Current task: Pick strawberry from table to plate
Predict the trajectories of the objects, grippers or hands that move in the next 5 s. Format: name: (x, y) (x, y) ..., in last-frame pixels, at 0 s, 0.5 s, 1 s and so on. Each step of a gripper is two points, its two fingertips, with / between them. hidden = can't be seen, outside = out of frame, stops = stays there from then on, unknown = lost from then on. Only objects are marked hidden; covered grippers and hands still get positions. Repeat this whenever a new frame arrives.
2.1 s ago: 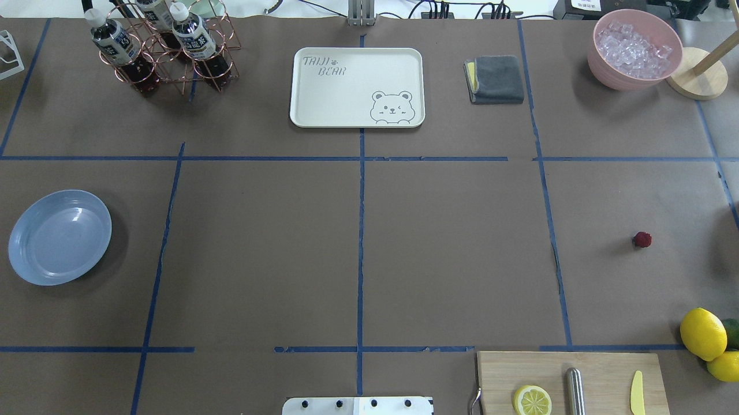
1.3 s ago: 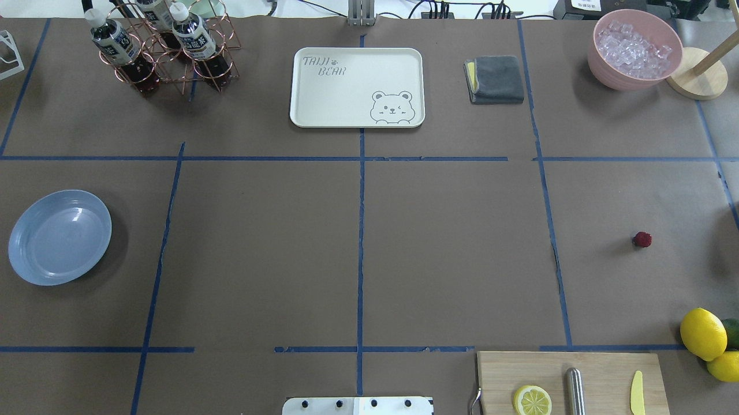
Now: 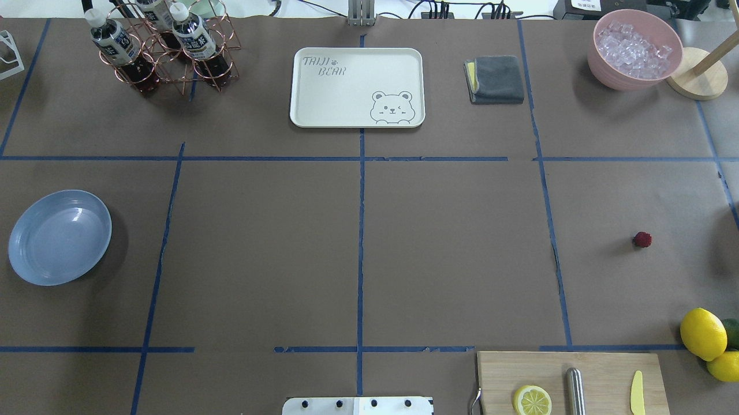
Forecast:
blue plate: (60, 237) (60, 237) (60, 237) (74, 242) (117, 242) (222, 201) (339, 224) (359, 236) (362, 241) stops
robot's left gripper: outside outside/(17, 221) (7, 229)/(37, 238) (32, 238)/(37, 240) (65, 232)/(67, 232) (171, 203)/(173, 203) (291, 231)/(293, 231) (312, 244)/(314, 244) (316, 248)/(318, 248) (318, 251)/(321, 251) (300, 238)/(328, 232)
robot's right gripper: outside outside outside outside outside outside outside outside outside outside (721, 198)/outside

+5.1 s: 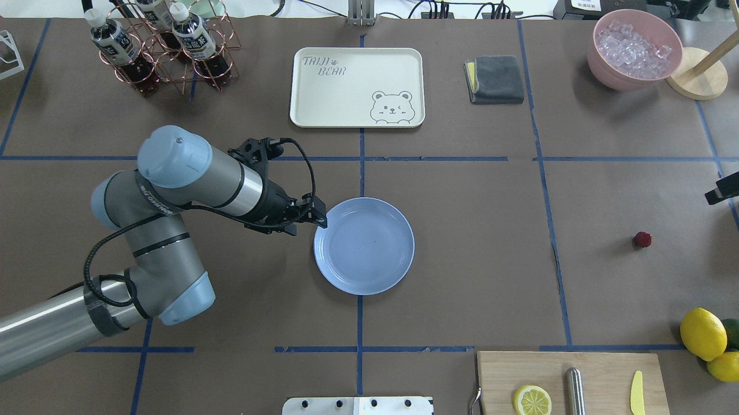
red strawberry: (642, 240) (642, 240) (642, 240) (642, 240) (642, 240) (587, 226) (487, 220) (403, 227) (366, 236) hidden hidden
robot's left gripper: (293, 228)/(321, 221) (267, 207)/(295, 199) (261, 204)/(289, 195) (259, 204)/(287, 195) (257, 205)/(285, 197) (234, 202)/(262, 197) (172, 196)/(200, 196) (160, 195)/(188, 196) stops
robot's right gripper: (698, 203)/(738, 198) (643, 228)/(683, 223) (631, 239)/(668, 234) (628, 242)/(658, 237) (632, 241)/(645, 238) (595, 228)/(608, 228) (474, 214)/(488, 217) (378, 223)/(393, 227) (357, 240)/(372, 243) (357, 244)/(371, 247) (350, 243)/(380, 250)

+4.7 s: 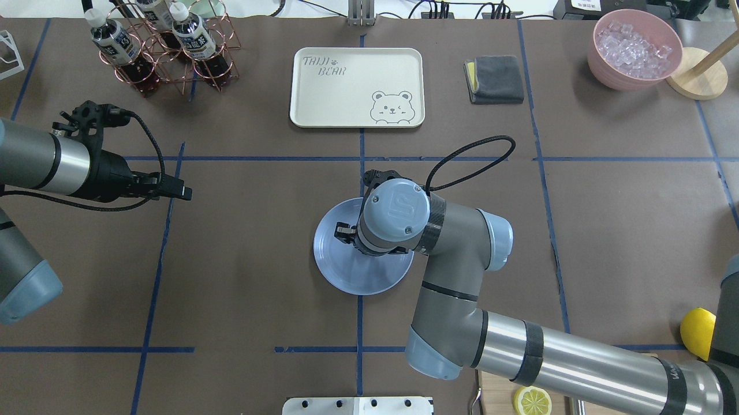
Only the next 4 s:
robot's left gripper: (161, 195)/(190, 195) (161, 195)/(190, 195) (118, 186)/(146, 193) outside/(23, 186) outside outside outside outside outside
robot's right gripper: (357, 245)/(372, 248) (344, 239)/(385, 249) (409, 214)/(452, 225) (567, 202)/(612, 202) (714, 184)/outside outside outside stops

